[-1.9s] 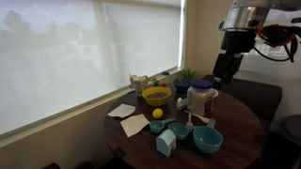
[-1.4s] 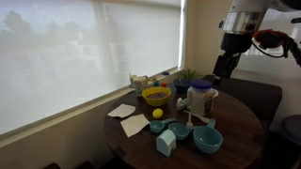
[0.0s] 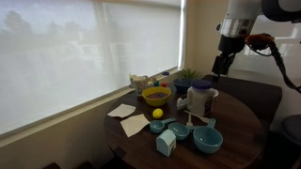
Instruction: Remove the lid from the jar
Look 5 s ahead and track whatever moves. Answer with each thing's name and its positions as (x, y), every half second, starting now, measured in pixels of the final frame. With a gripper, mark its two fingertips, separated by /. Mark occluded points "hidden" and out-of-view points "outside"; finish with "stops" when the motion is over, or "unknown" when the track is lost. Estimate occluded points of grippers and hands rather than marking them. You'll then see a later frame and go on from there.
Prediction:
gripper: (223, 74)/(215, 81) (221, 76)/(215, 83) (213, 78)/(209, 85) (209, 80)/(205, 87) (207, 80)/(203, 87) (207, 80)/(204, 87) (206, 80)/(203, 87) (205, 80)/(202, 87) (201, 82)/(199, 86) (199, 84)/(199, 84) (198, 80)/(197, 81)

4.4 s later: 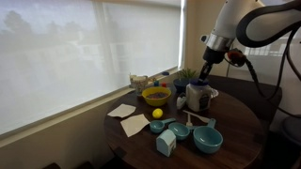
gripper: (199, 84)/(199, 84) (198, 81)/(197, 82) (202, 73)/(200, 76) (207, 69)/(202, 74) (212, 70)/(206, 73) (212, 78)/(206, 75) (206, 80)/(202, 74) (204, 82)/(200, 74) (202, 82)/(197, 74) (201, 82)/(196, 73) (200, 81)/(195, 72)

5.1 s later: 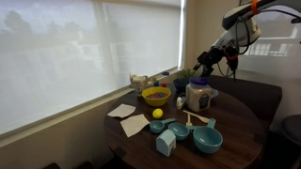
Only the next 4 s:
purple jar lid: (199, 81) (199, 81) (208, 90) (227, 109) (266, 149) hidden hidden hidden hidden
gripper: (200, 80)/(195, 72) (200, 80)/(195, 71) (199, 80)/(194, 71) (198, 77)/(194, 68) (198, 76)/(194, 67) (199, 75)/(195, 66) (210, 69)/(206, 64) (217, 58)/(214, 56) (219, 47)/(217, 46)

